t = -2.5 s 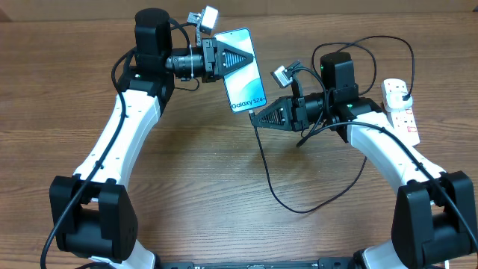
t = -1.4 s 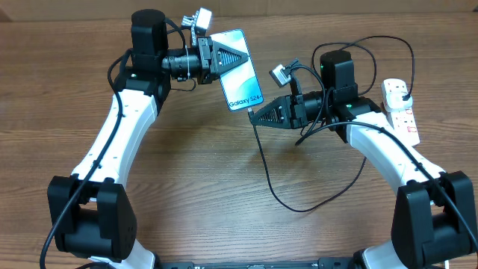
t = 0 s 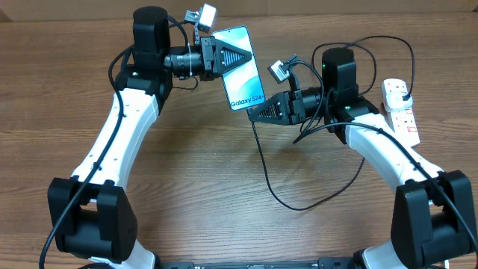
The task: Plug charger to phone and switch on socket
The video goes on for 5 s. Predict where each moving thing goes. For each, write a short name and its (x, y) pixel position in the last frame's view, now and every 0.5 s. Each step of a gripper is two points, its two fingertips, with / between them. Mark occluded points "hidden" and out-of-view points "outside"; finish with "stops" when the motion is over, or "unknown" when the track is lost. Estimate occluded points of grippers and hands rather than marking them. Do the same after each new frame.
blue-screen Galaxy phone: (239, 68) (246, 80) (249, 87) (249, 99) (237, 120) (236, 125) stops
black charger cable plug: (250, 114) (253, 126) (253, 131) (246, 135) (235, 153) (235, 156) stops
robot's left gripper: (250, 57)/(250, 57) (261, 73)/(261, 73) (255, 73)/(263, 68) (184, 59)/(197, 42) (154, 56)/(175, 36) (148, 57)/(170, 36) (148, 57)/(170, 36) (148, 67)/(170, 44) (131, 124)/(156, 104) (144, 156)/(177, 153) (131, 166)/(166, 161)
robot's right gripper: (251, 115)/(251, 115) (249, 101)/(248, 100) (248, 100)/(248, 100) (248, 109)/(248, 109) (232, 135)/(233, 136) (243, 122)/(263, 132) (264, 112)/(295, 116) stops

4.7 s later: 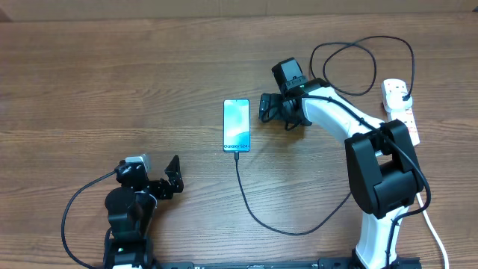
robot's left gripper: (143, 160)/(176, 158) (120, 159)/(160, 156) stops
robot's right gripper: (265, 112)/(296, 116) (265, 112)/(296, 116) (265, 112)/(296, 116) (265, 105)/(297, 110) (336, 91)/(373, 102) (316, 157)/(347, 164) (316, 164)/(346, 169) (317, 172)/(347, 176) (319, 160)/(355, 149) (322, 159)/(360, 147) (322, 159)/(360, 147)

